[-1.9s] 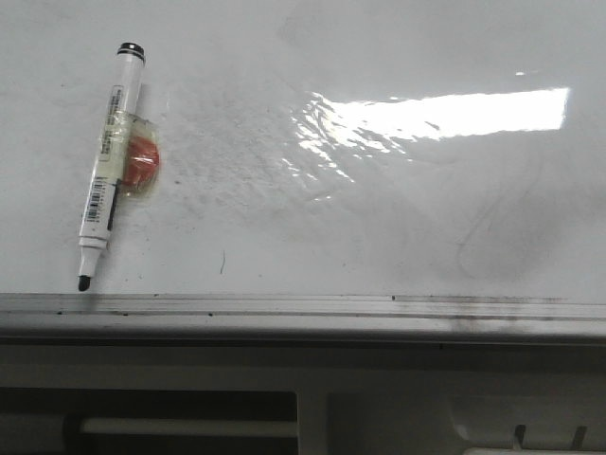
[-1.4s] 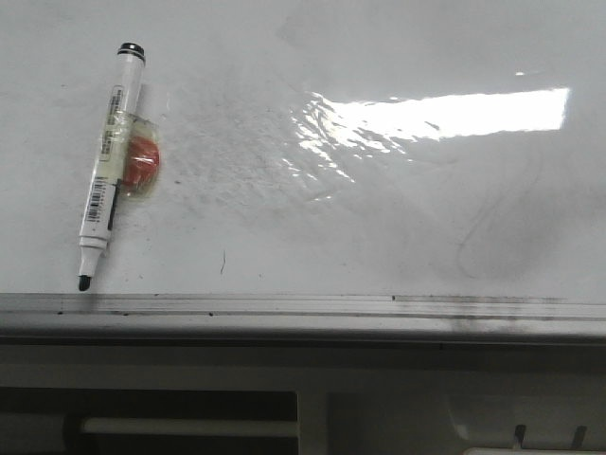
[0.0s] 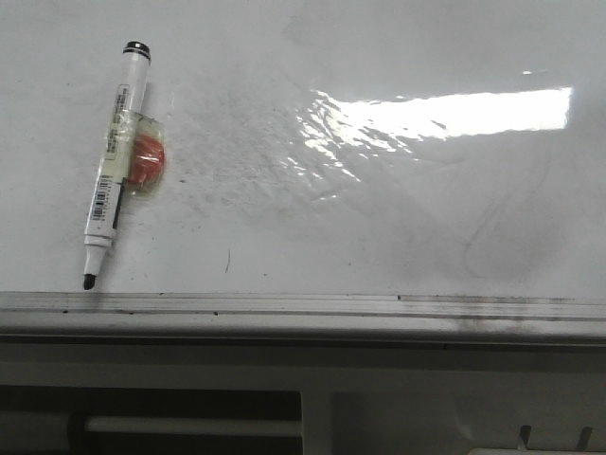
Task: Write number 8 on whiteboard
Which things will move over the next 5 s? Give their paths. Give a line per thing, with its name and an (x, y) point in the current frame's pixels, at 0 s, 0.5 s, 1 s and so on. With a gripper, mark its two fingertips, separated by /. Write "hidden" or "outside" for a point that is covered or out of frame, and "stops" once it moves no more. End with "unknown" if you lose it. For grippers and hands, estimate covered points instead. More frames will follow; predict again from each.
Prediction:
white marker with red magnet: (122, 162) (119, 162) (119, 159) (136, 126) (139, 103) (136, 53) (170, 32) (276, 13) (330, 10) (383, 6) (414, 5)
left gripper: outside outside (144, 223)/(96, 232) (147, 215)/(107, 214) (142, 219)/(103, 212) (140, 173)/(115, 158) (107, 130)/(103, 110) (38, 57)/(68, 33) outside outside outside
right gripper: outside outside outside outside (488, 24)/(525, 19) (196, 20)/(241, 12) (99, 21)/(150, 11) outside outside outside outside

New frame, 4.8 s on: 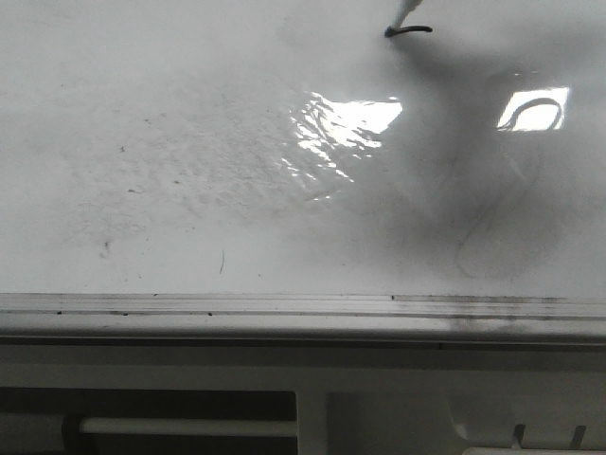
white marker with red magnet: (410, 5) (419, 5) (428, 5) (435, 5) hidden (330, 28) (305, 46) (292, 63) (218, 98) (205, 113) (245, 111)
left gripper: outside outside outside outside outside (284, 130)/(232, 129) (322, 142)/(269, 141) (312, 187)/(262, 181) (249, 204)/(204, 200) (237, 186)/(194, 191) (275, 169)/(232, 178)
right gripper: outside outside outside outside outside (327, 6)/(358, 0) (292, 9)/(331, 2) outside outside outside outside

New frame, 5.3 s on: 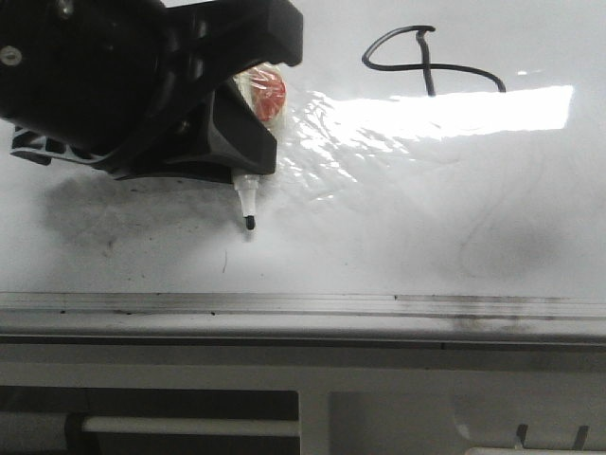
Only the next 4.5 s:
white marker with red magnet: (244, 100) (247, 128) (247, 128) (250, 128) (252, 128) (253, 128) (249, 128) (247, 129) stops
left gripper: (275, 156)/(233, 169) (312, 123)/(223, 155) outside outside outside outside outside outside outside outside

